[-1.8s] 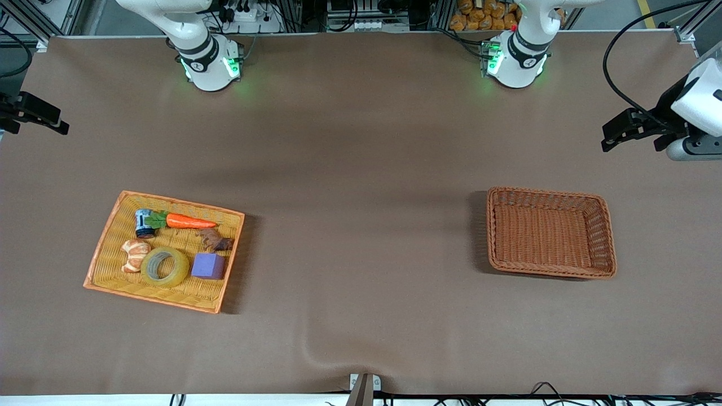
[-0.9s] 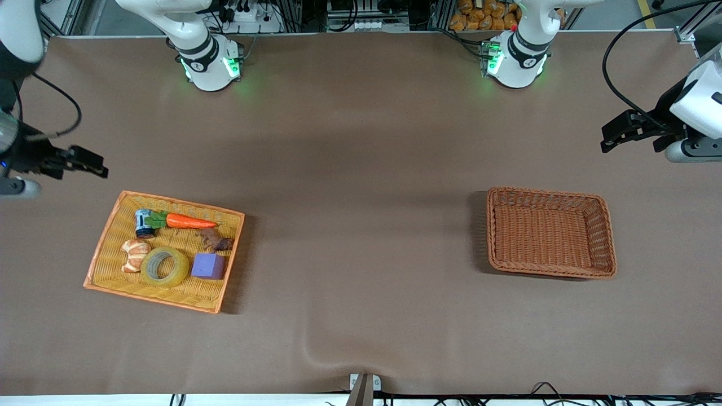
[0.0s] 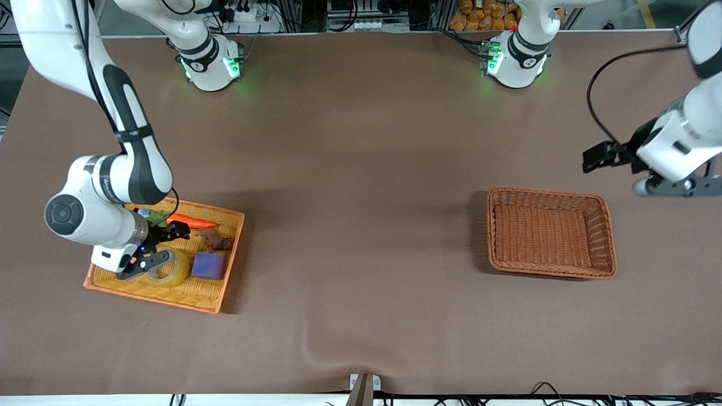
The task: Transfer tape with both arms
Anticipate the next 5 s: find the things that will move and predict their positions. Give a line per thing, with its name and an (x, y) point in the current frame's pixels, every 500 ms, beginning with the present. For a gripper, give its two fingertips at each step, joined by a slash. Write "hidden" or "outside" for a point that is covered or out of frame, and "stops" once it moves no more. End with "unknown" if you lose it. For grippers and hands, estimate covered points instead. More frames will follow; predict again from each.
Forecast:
yellow tape roll: (165, 267) (165, 267) (165, 267) (154, 251) (236, 238) (317, 226) (376, 217) stops
robot's left gripper: (586, 170)/(630, 169) (542, 206)/(583, 210) (525, 212)/(565, 217) (527, 213)/(567, 218) (528, 213)/(568, 218) (528, 213)/(568, 218) (527, 214)/(567, 218) (516, 214)/(556, 217) (450, 213)/(487, 211) (395, 219)/(429, 215) (384, 222)/(415, 219)
robot's right gripper: (155, 250)/(185, 237) (168, 262)/(192, 249) (176, 260)/(182, 256) (167, 239)/(174, 234) (302, 231)/(310, 228) (376, 216)/(383, 214) (376, 217)/(397, 214) (276, 239)/(312, 238) (165, 204)/(204, 206) (49, 162)/(90, 165) outside/(42, 135)

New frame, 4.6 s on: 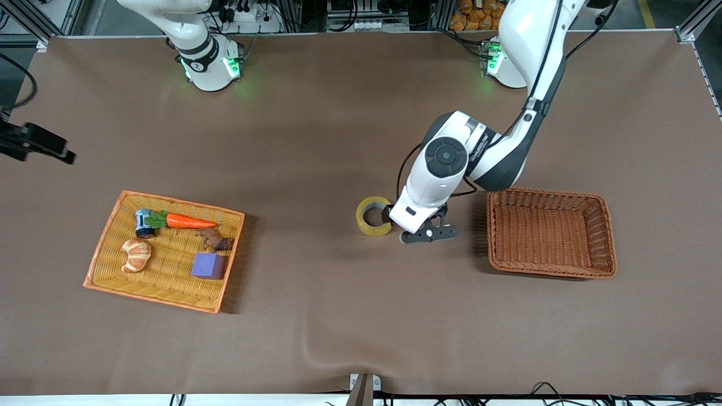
yellow tape roll: (376, 217) (376, 217) (376, 217) (375, 219) (401, 231) (461, 239) (514, 232) (543, 222) stops
robot's left gripper: (393, 223)/(426, 218) (380, 221)/(411, 218) (374, 218)/(401, 216) (384, 217)/(391, 217) (412, 235)/(419, 234) (473, 239)/(480, 239) (531, 233)/(539, 233) (556, 223)/(563, 224) (552, 230)/(571, 231) (578, 241)/(614, 245) (596, 223)/(636, 226)
robot's right gripper: (29, 157)/(73, 160) outside/(43, 137) outside/(44, 141) outside/(47, 141) outside/(48, 140) outside/(48, 140) (1, 139)/(50, 142) outside/(49, 145) (2, 146)/(51, 148) stops

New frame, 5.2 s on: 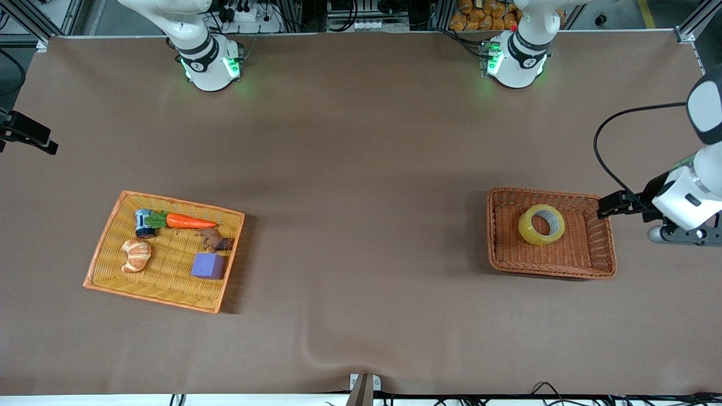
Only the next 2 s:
robot's left gripper: (601, 216)/(642, 218) (588, 191)/(632, 191) (606, 150)/(655, 149) (607, 145)/(654, 144) (602, 141)/(649, 141)

